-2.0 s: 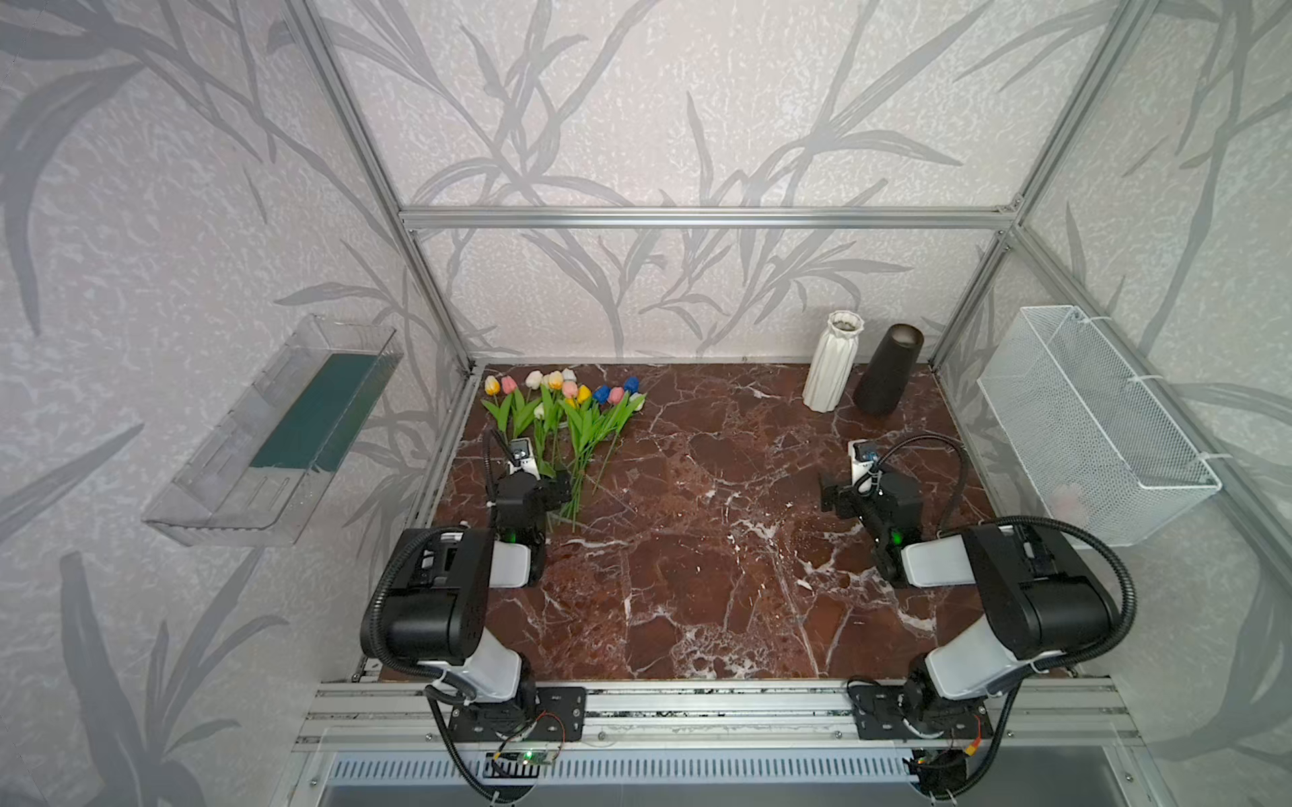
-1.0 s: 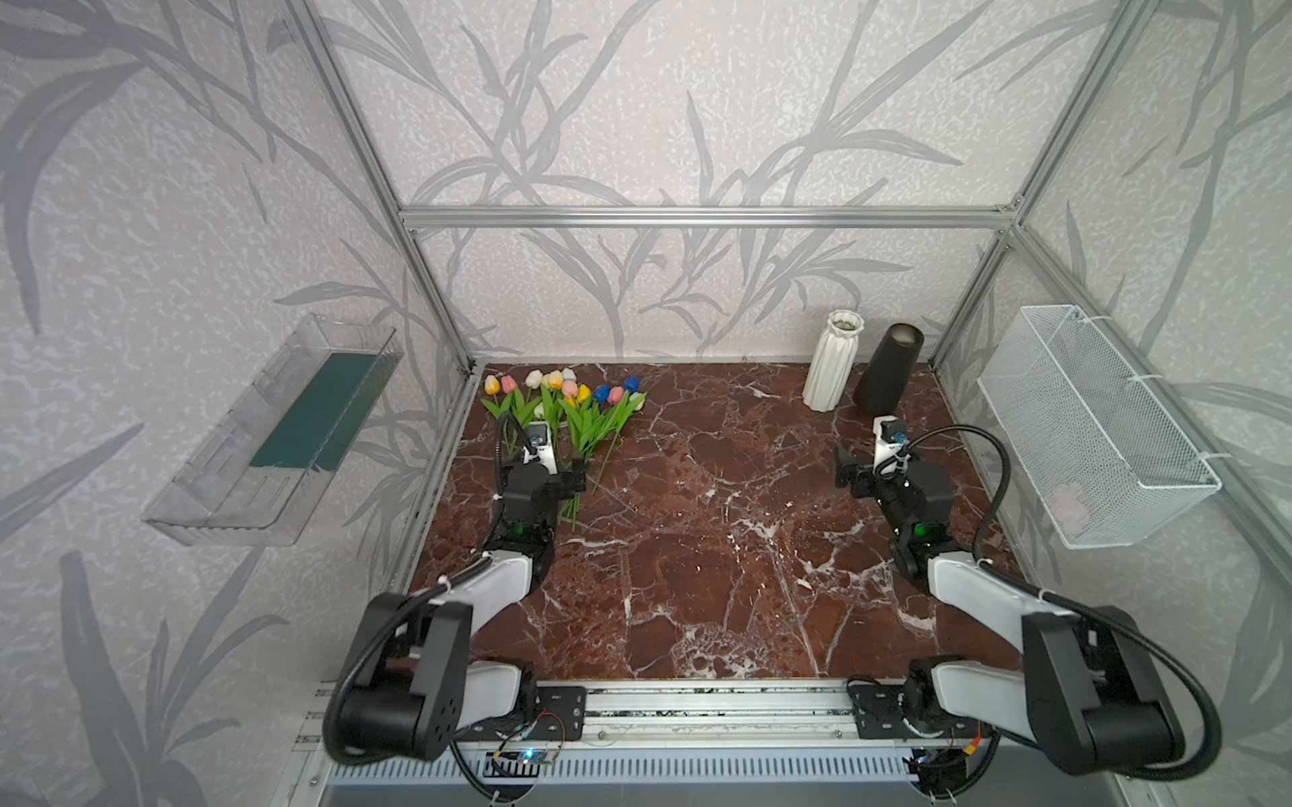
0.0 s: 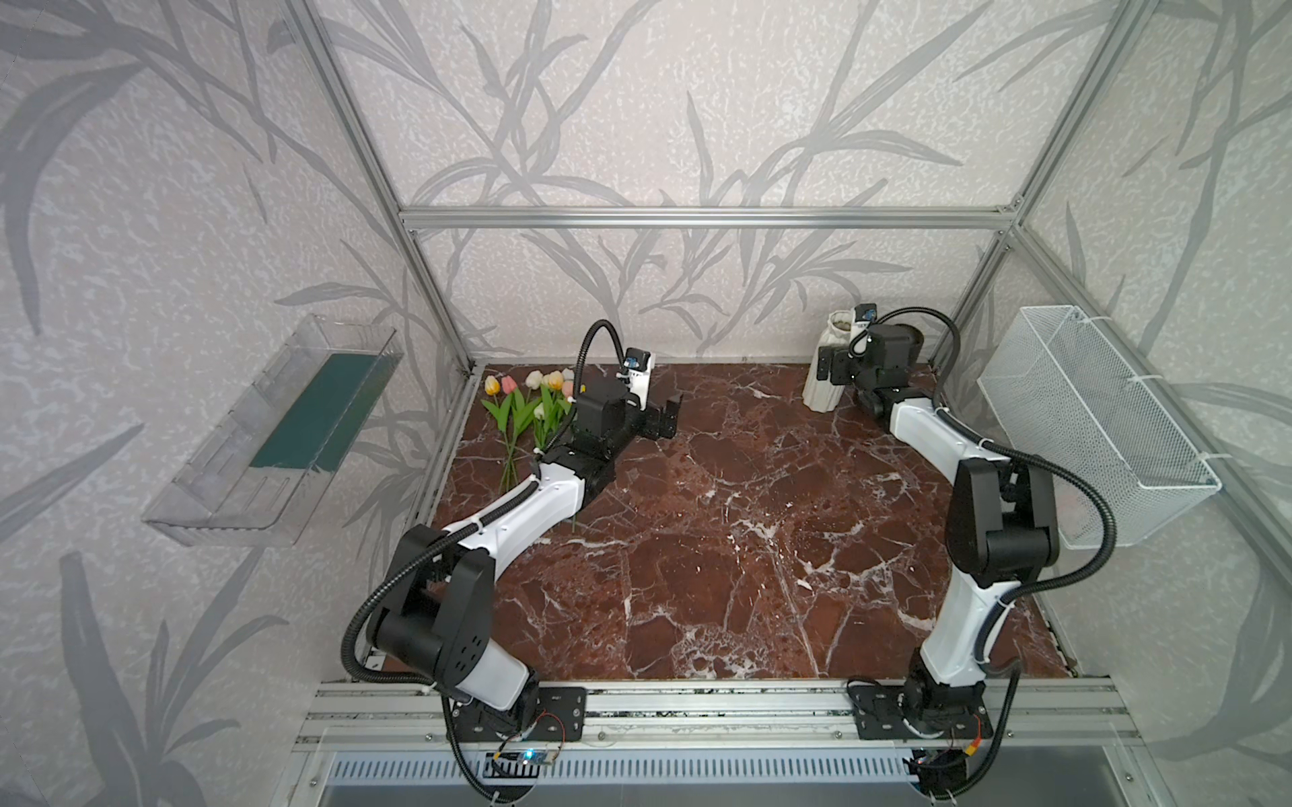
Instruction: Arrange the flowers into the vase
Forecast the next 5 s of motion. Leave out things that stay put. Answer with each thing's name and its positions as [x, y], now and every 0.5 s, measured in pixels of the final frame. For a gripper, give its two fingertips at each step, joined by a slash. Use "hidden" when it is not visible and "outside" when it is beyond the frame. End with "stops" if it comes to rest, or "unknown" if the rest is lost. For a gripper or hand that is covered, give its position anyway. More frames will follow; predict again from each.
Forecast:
white ribbed vase: [832, 361] [832, 361] [826, 355] [826, 359] [824, 359] [822, 366] [791, 403] [726, 456] [709, 467] stops
robot's left gripper: [635, 380]/[680, 395] [640, 402]/[683, 418] [639, 404]/[682, 420] [637, 402]/[680, 417] [635, 402]/[679, 417] [632, 403]/[676, 418] [615, 417]/[661, 429] [579, 439]/[629, 446] [568, 445]/[615, 447] [570, 445]/[616, 448] [565, 426]/[612, 428]
robot's right gripper: [820, 348]/[865, 346] [817, 345]/[856, 343] [820, 339]/[847, 337] [811, 343]/[852, 340] [810, 326]/[852, 324] [810, 333]/[844, 330] [770, 374]/[800, 363] [692, 448]/[708, 416] [690, 456]/[706, 422] [688, 459]/[704, 426] [698, 465]/[721, 422]

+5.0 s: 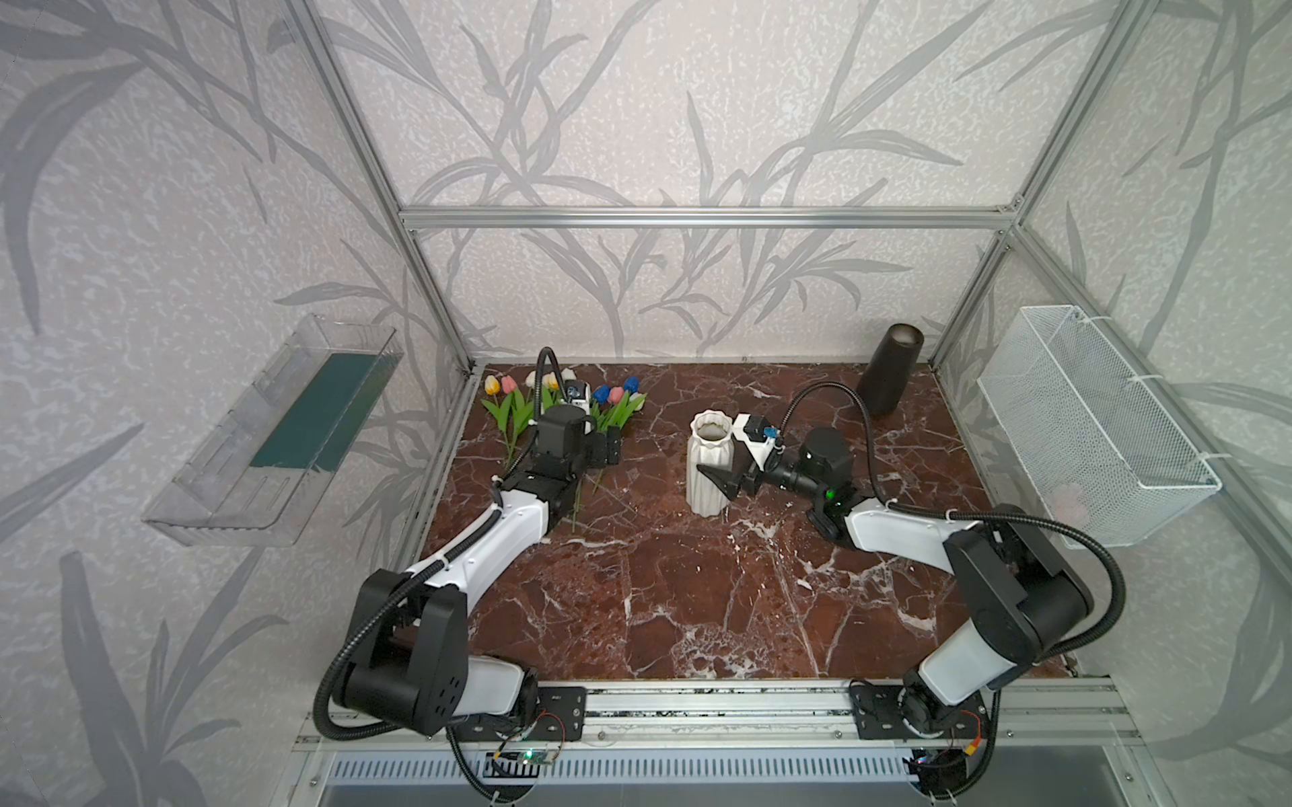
blue tulip: [610, 430] [610, 430] [610, 430] [610, 430] [614, 428] [630, 392] [653, 355] [693, 332] [711, 367] [717, 403] [715, 439]
robot's left gripper: [565, 426]/[612, 428] [592, 414]/[617, 417] [611, 431]/[625, 434] [615, 439]/[623, 441] [627, 445]/[628, 445] [631, 404]/[631, 404] [661, 380]/[662, 380] [711, 357]/[711, 357] [722, 385]/[722, 385] [723, 413]/[729, 419] [706, 411]/[729, 437]
robot's right gripper: [698, 465]/[721, 422] [759, 471]/[799, 432] [762, 525]/[797, 488] [770, 523]/[808, 487] [766, 525]/[804, 489] [767, 524]/[805, 488] [767, 525]/[806, 487] [764, 530]/[801, 491] stops

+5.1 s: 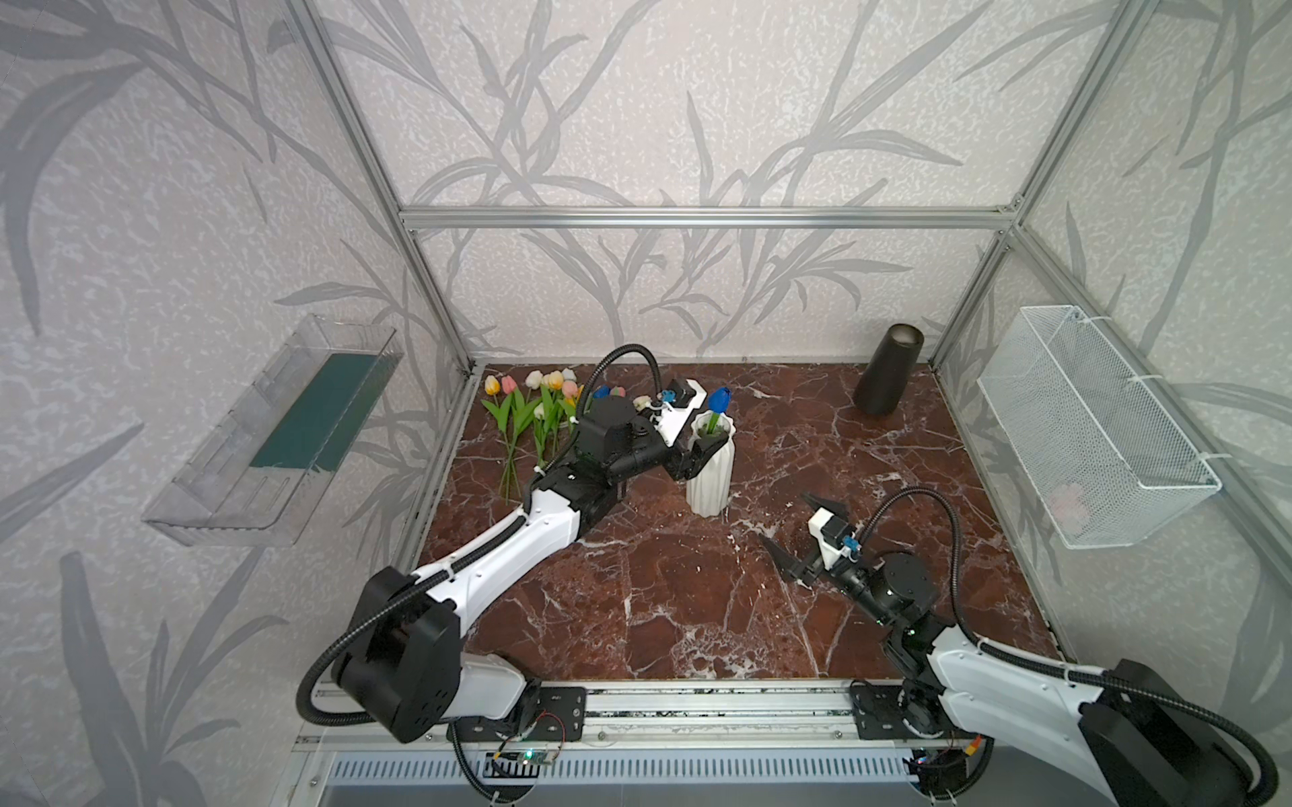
cream tulip: [551, 432] [551, 432] [551, 432] [551, 432] [551, 432] [551, 432] [551, 427] [552, 396] [567, 385] [622, 356] [679, 343]
robot's left gripper: [704, 410]/[727, 439] [609, 379]/[642, 391] [568, 435]/[584, 435] [551, 454]/[565, 455] [537, 453]/[549, 454] [543, 453]/[545, 453] [543, 449]/[543, 449] [547, 420]/[547, 420] [563, 420]/[563, 420] [621, 380]/[622, 380] [695, 380]/[695, 380]

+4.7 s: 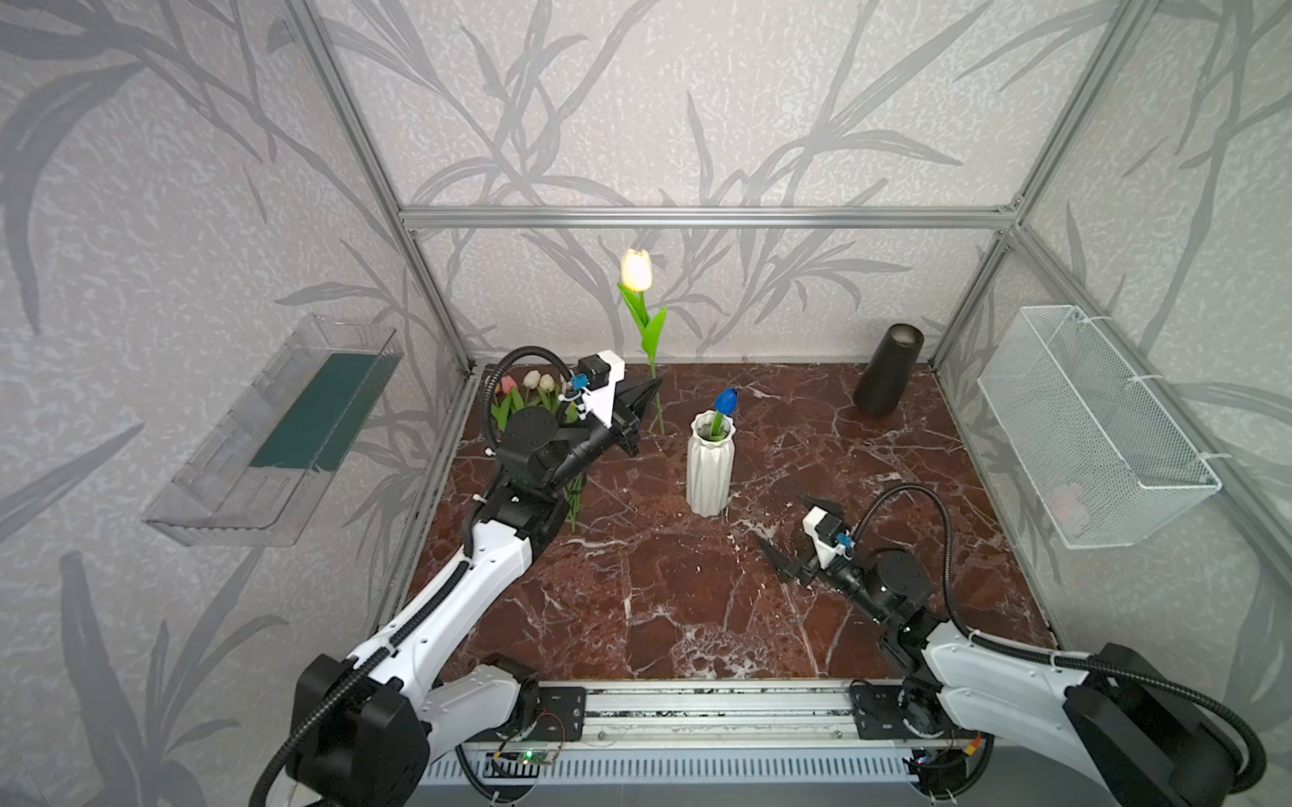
cream tulip: [646, 343] [709, 343] [715, 351] [717, 361] [717, 359] [717, 375] [709, 438] stops
robot's left gripper: [659, 380]/[659, 380] [714, 377]/[714, 377] [718, 386]/[718, 387] [714, 394]/[715, 395] [714, 394]/[714, 394] [712, 397]/[718, 403] [689, 404]/[707, 421] [547, 394]/[581, 393] [504, 449]/[522, 447] [512, 467]/[520, 466] [518, 461]/[518, 461]

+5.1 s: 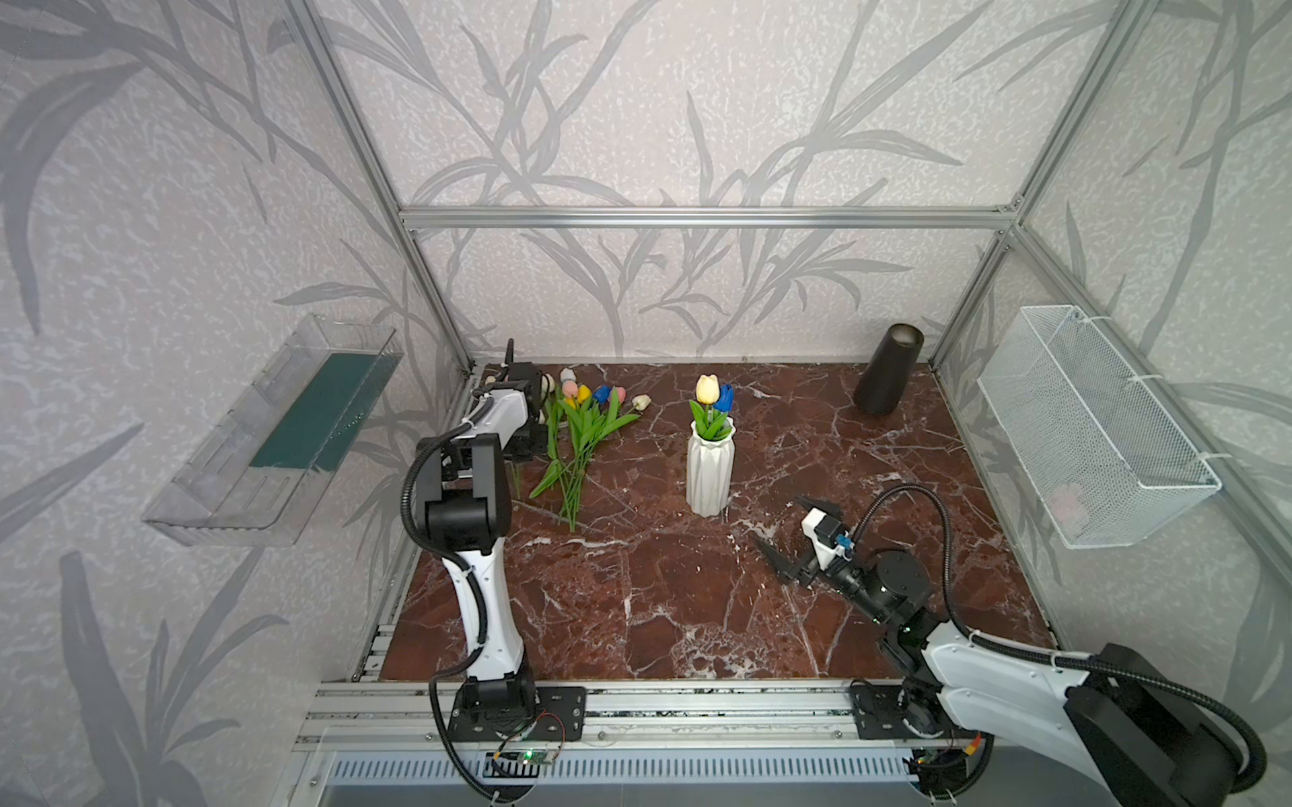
yellow tulip: [501, 434] [501, 434] hidden hidden hidden hidden [515, 404] [592, 371] [669, 338] [695, 344] [708, 360]
robot's left gripper: [520, 458]/[522, 458] [519, 451]/[525, 451] [513, 446]/[514, 446] [501, 434]/[513, 433] [502, 442]/[508, 442] [500, 451]/[500, 451] [501, 413]/[501, 413] [613, 363]/[613, 363] [682, 362]/[682, 362] [701, 371]/[701, 371] [709, 387]/[709, 387]

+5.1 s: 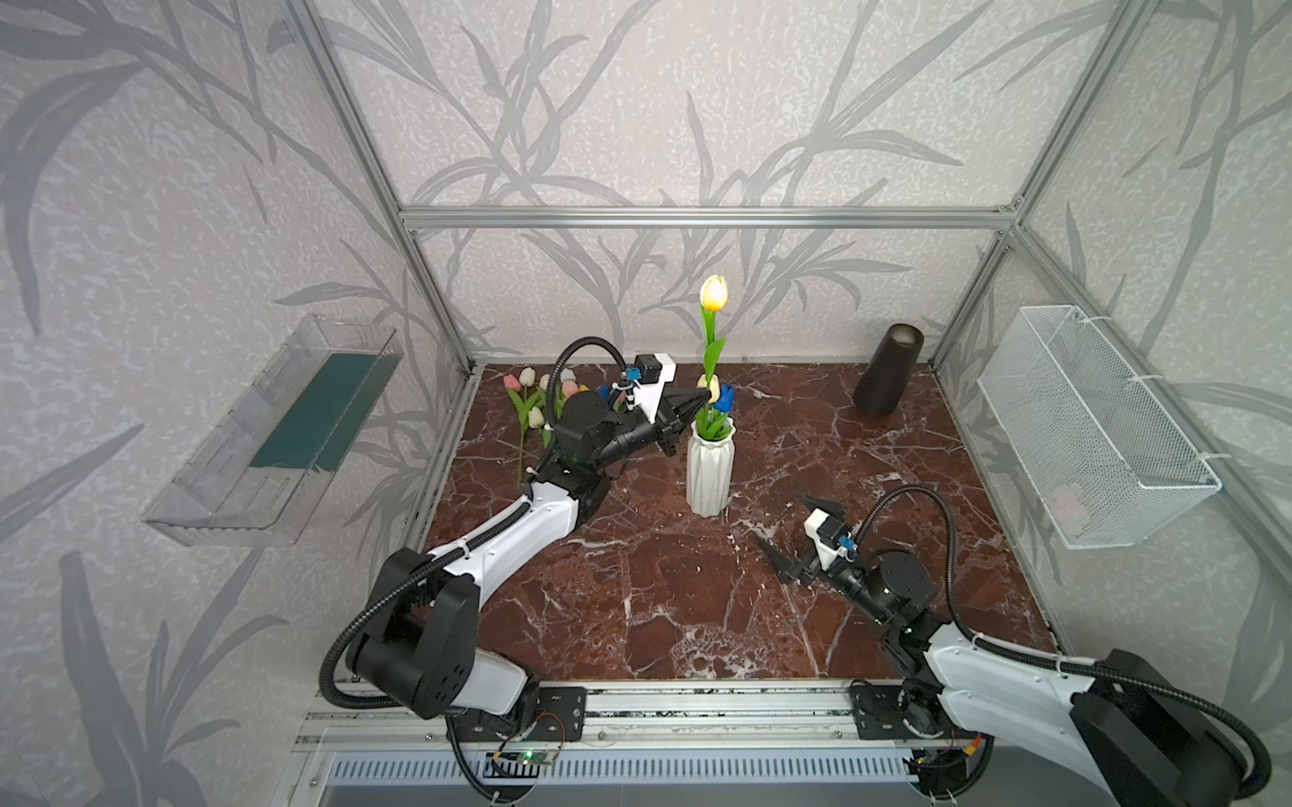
yellow tulip: [711, 363] [705, 400] [697, 434] [703, 434] stops
pink tulip: [519, 434] [519, 434] [519, 434] [519, 434] [519, 434] [519, 434] [519, 434] [519, 434] hidden [535, 377] [587, 363]
white tulip: [531, 430] [531, 430] [531, 430] [531, 430] [531, 430] [531, 430] [531, 430] [531, 430] hidden [537, 351] [583, 337]
robot's left gripper: [709, 393]/[709, 393] [701, 409]/[709, 418] [688, 420]/[695, 427] [695, 412]/[697, 415] [674, 411]/[684, 420] [565, 408]/[582, 407] [537, 444]/[546, 443] [512, 450]/[527, 447] [521, 452]/[521, 452] [518, 420]/[518, 420] [598, 389]/[598, 389]

